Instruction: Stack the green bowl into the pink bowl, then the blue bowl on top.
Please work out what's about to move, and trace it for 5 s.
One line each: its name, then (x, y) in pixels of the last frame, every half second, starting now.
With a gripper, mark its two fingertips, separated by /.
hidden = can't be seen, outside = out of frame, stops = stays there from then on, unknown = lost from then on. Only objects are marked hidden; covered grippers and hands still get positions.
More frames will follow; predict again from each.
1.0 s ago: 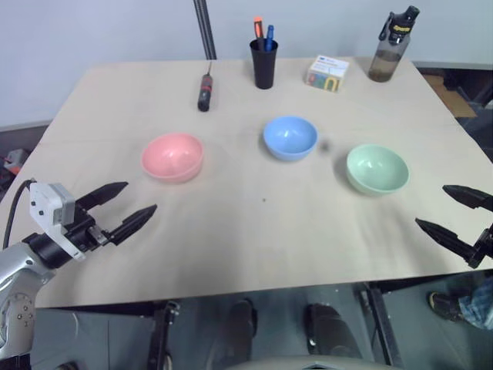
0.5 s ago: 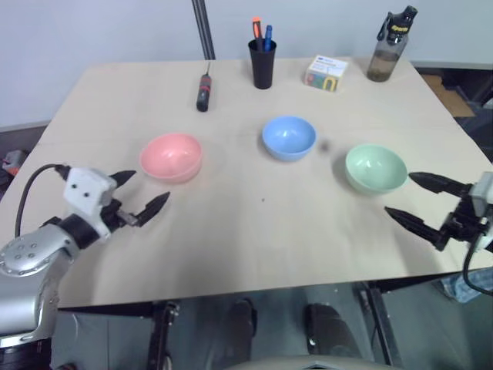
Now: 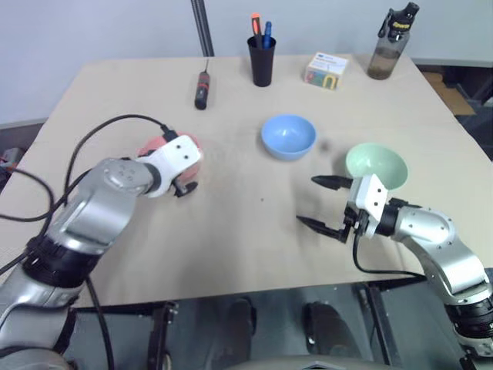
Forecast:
pink bowl: (170, 156) (174, 154) (225, 176) (255, 190) (253, 190) (246, 191) (264, 186) (251, 184) (244, 186) (241, 187) (238, 188)
green bowl: (377, 170) (374, 167) (374, 167) (374, 167) (376, 163) (342, 153) (270, 171) (257, 176) (249, 179) (243, 180) (239, 182)
blue bowl: (289, 138) (287, 136) (287, 136) (286, 136) (284, 137) (277, 137) (280, 136) (280, 136) (278, 136) (276, 136) (272, 136)
left gripper: (176, 160)/(198, 183) (194, 170)/(200, 174) (240, 186)/(241, 209) (260, 185)/(260, 223) (246, 170)/(253, 210) (228, 165)/(243, 204) (211, 168)/(226, 203) (206, 167)/(223, 202) (204, 171)/(223, 204) (193, 170)/(214, 202) (181, 170)/(204, 203)
right gripper: (310, 179)/(296, 216) (313, 182)/(298, 219) (331, 183)/(311, 218) (355, 181)/(331, 209) (360, 176)/(345, 193) (330, 173)/(319, 180) (259, 181)/(256, 197) (274, 125)/(258, 160) (282, 127)/(261, 154) (286, 134)/(270, 161) (297, 129)/(289, 162)

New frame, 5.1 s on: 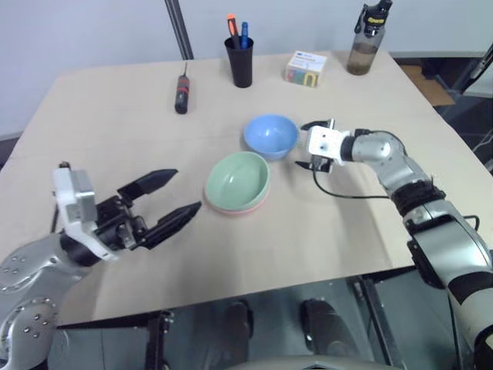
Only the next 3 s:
blue bowl: (271, 136) (275, 133) (268, 120) (237, 123) (240, 159) (239, 172) (243, 171)
left gripper: (178, 170)/(202, 203) (153, 172)/(180, 201) (152, 179)/(176, 211) (139, 200)/(155, 239) (134, 202)/(147, 242) (141, 195)/(159, 230) (154, 194)/(178, 223)
right gripper: (300, 128)/(294, 162) (282, 144)/(282, 155) (270, 148)/(269, 155) (247, 151)/(245, 164) (253, 162)/(256, 188) (292, 159)/(289, 202) (354, 163)/(336, 197)

